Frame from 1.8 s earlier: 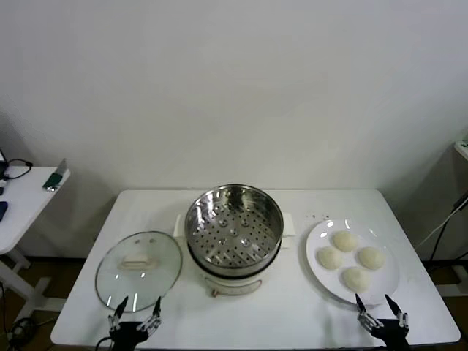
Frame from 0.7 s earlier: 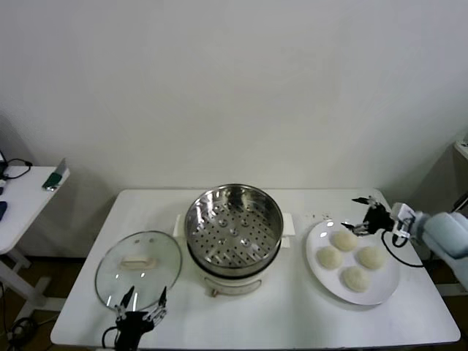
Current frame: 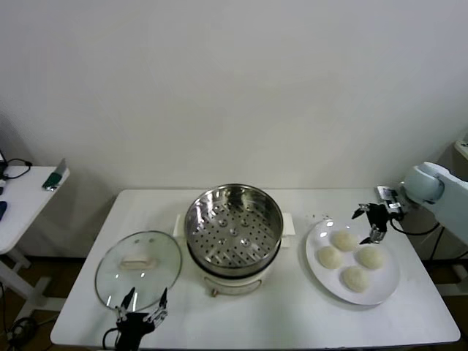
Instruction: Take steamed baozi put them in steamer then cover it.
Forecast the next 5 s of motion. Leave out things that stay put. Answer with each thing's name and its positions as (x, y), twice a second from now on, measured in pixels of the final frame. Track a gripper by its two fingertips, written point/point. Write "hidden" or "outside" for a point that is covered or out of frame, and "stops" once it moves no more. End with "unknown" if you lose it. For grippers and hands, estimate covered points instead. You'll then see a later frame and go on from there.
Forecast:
white baozi: (344, 241) (344, 241) (344, 241) (341, 237) (323, 192) (258, 181) (246, 194) (233, 207) stops
robot's right gripper: (352, 221)/(359, 246) (343, 227)/(350, 250) (342, 228)/(348, 250) (341, 225)/(346, 243) (306, 171)/(318, 190) (242, 179)/(265, 192) (228, 200)/(250, 205) (221, 204)/(245, 209) (225, 193)/(251, 201) (298, 178)/(316, 200) (329, 227)/(337, 254)

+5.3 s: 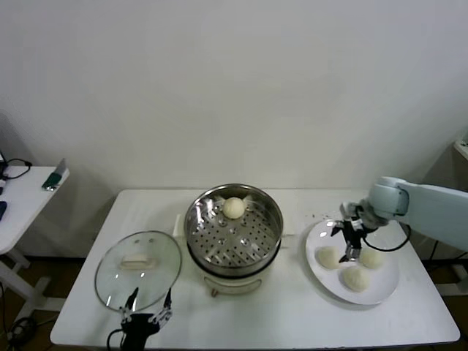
white baozi: (330, 257) (327, 247) (325, 236) (322, 226) (270, 220) (218, 214) (216, 219) (213, 224) (211, 229) stops
robot's right gripper: (333, 239)/(339, 265) (330, 245)/(335, 269) (327, 245)/(330, 263) (319, 209)/(324, 227) (256, 174)/(261, 195) (218, 207)/(223, 227) (211, 219)/(215, 238) (215, 208)/(221, 234) (297, 197)/(308, 224) (348, 241)/(359, 269) (354, 258)/(364, 287)

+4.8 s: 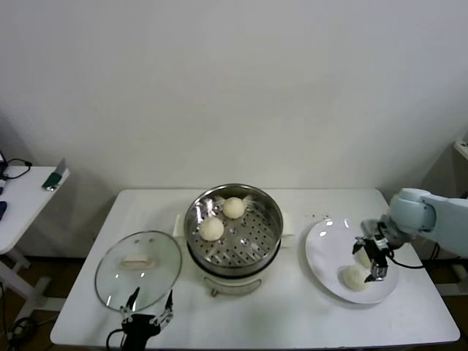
white baozi: (355, 279) (355, 278) (350, 265) (311, 213) (263, 208) (240, 243) (235, 254) stops
robot's right gripper: (354, 255)/(365, 284) (352, 263)/(360, 291) (346, 264)/(353, 285) (309, 189)/(322, 207) (242, 205)/(264, 216) (227, 245)/(250, 252) (218, 250)/(248, 257) (235, 221)/(265, 232) (322, 193)/(343, 216) (368, 228)/(382, 254) (373, 241)/(383, 267)

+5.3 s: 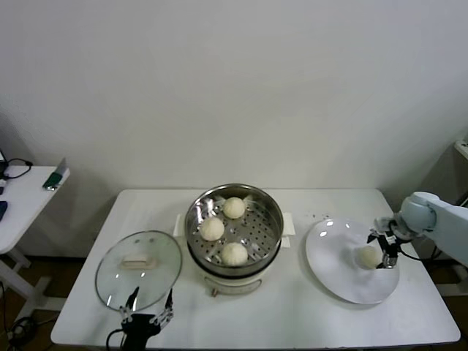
white baozi: (371, 257) (369, 255) (339, 219) (279, 190) (255, 215) (254, 227) stops
robot's left gripper: (138, 287)/(170, 289) (138, 286)/(170, 287) (136, 284)/(168, 285) (134, 281)/(165, 282) (132, 282)/(164, 283) (133, 281)/(165, 282) (132, 279)/(164, 280) (128, 273)/(161, 275) (129, 263)/(161, 266) (118, 252)/(151, 257) (99, 242)/(128, 254)
robot's right gripper: (368, 244)/(377, 269) (368, 245)/(374, 266) (338, 203)/(344, 224) (275, 180)/(282, 202) (254, 207)/(260, 228) (253, 218)/(261, 239) (251, 210)/(260, 237) (259, 170)/(255, 197) (315, 143)/(296, 162) (356, 172)/(331, 183) (372, 252)/(345, 258)

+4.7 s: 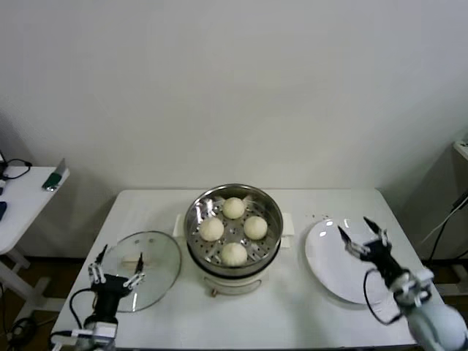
glass lid with cream handle: (139, 271) (139, 271) (139, 271) (139, 271) (137, 268) (135, 265) (138, 248) (143, 223) (172, 215) (216, 220) (237, 223)
robot's left gripper: (110, 247)/(143, 254) (105, 246)/(128, 259) (119, 255)/(131, 270) (122, 247)/(131, 262) (125, 246)/(131, 255) (128, 249)/(129, 250) (112, 231)/(114, 232) (106, 194)/(108, 196) (152, 189)/(154, 191) (200, 193)/(201, 195) (227, 195)/(227, 197)
robot's right gripper: (367, 214)/(341, 221) (375, 264)/(346, 268) (382, 278)/(352, 280) (385, 285)/(354, 286) (383, 288)/(352, 289) (384, 287)/(352, 288) (386, 287)/(355, 288) (383, 285)/(352, 286) (383, 281)/(352, 282) (387, 279)/(356, 280) (389, 279)/(358, 279)

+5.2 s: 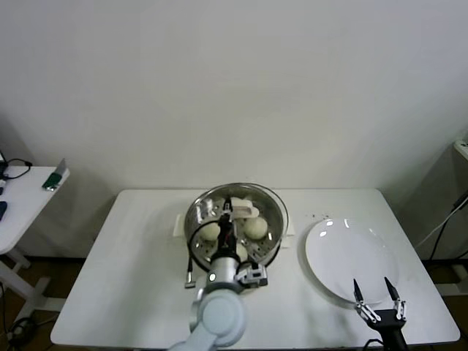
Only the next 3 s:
robot's left gripper: (228, 197)/(229, 199) (227, 199)/(228, 201) (226, 199)/(226, 201) (226, 201)/(227, 203) (225, 200)/(229, 215) (203, 196)/(222, 217) (139, 212)/(170, 224)

